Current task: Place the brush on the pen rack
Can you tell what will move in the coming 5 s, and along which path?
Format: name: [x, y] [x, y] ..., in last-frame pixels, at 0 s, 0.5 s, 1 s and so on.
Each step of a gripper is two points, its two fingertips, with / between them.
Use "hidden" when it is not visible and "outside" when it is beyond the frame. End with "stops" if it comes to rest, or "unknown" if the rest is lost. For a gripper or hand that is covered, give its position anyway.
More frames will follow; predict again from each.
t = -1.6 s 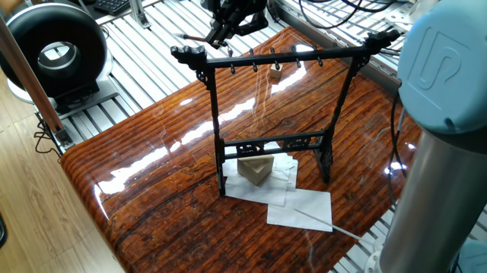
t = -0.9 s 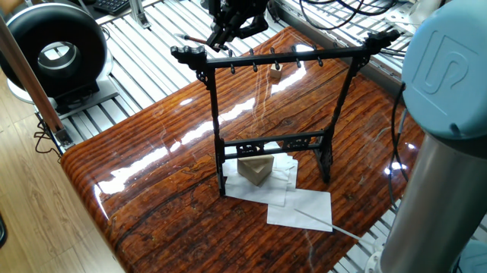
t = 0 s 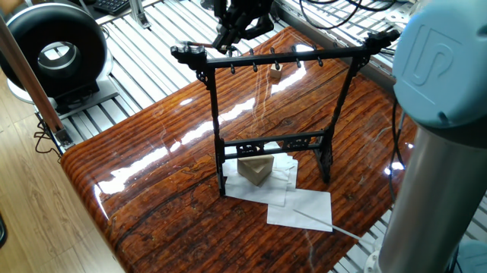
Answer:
calligraphy brush: [205, 45] [202, 43] [198, 42] [197, 41] [197, 42] [199, 43] [198, 43] [197, 43] [200, 45] [203, 37] [222, 50]
gripper: [219, 50]/[220, 50] [216, 47]/[216, 48] [211, 46]/[211, 46] [208, 46]/[208, 47] [208, 46]/[208, 47] [211, 46]/[212, 47] [209, 47]/[209, 47] [208, 48]/[208, 48] [212, 52]/[212, 52] [216, 53]/[216, 53] [231, 57]/[231, 57]

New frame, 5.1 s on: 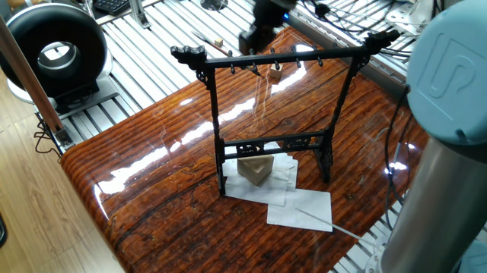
calligraphy brush: [227, 53] [233, 61] [239, 69] [244, 77] [242, 86] [240, 91] stops
gripper: [241, 66]/[241, 66] [255, 78]/[255, 78] [255, 84]/[255, 84] [253, 83]/[254, 82] [251, 85]/[255, 82] [248, 85]/[252, 82] [240, 73]/[243, 72] [256, 71]/[257, 70] [264, 67]/[264, 67] [266, 75]/[266, 75] [266, 86]/[266, 86]

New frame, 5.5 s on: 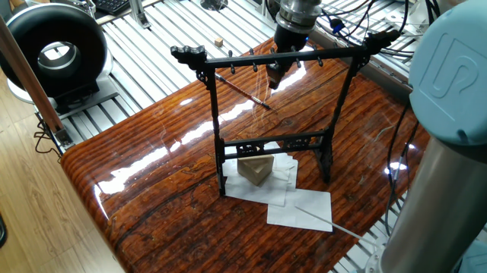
gripper: [273, 88]/[273, 87] [275, 87]/[276, 87] [280, 89]/[280, 89] [281, 87]/[281, 87] [283, 87]/[283, 86] [280, 88]/[280, 88] [277, 93]/[277, 93] [274, 99]/[275, 99] [274, 101]/[277, 99] [271, 104]/[274, 101] [270, 105]/[272, 103]

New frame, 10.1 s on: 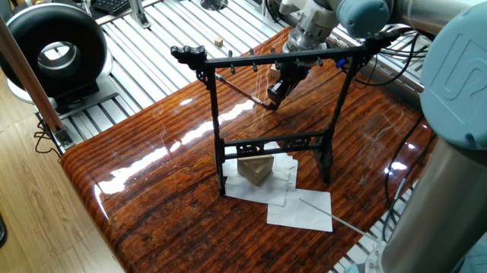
calligraphy brush: [240, 91] [240, 91] [240, 91] [240, 91] [240, 91] [241, 90] [244, 86] [246, 86] [249, 86] [251, 85] [251, 80]
gripper: [273, 108]/[273, 108] [271, 108]/[274, 106] [270, 109]/[273, 107] [270, 109]/[274, 107] [270, 109]/[274, 107] [271, 109]/[273, 107] [272, 109]/[272, 108] [274, 108]/[274, 108] [277, 106]/[277, 106] [280, 101]/[281, 101] [281, 91]/[281, 91]

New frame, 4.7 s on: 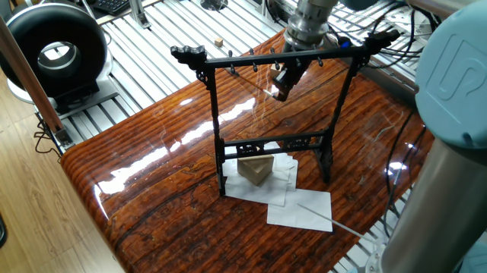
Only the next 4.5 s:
calligraphy brush: [252, 83] [250, 77] [248, 72] [247, 69] [245, 69] [243, 69] [243, 70] [243, 69] [242, 66] [240, 66]
gripper: [281, 99]/[281, 99] [281, 89]/[281, 88] [277, 80]/[277, 80] [273, 73]/[273, 73] [270, 70]/[271, 70] [270, 69]/[270, 69] [270, 69]/[270, 69] [273, 67]/[273, 67] [270, 63]/[270, 63] [267, 63]/[268, 63]

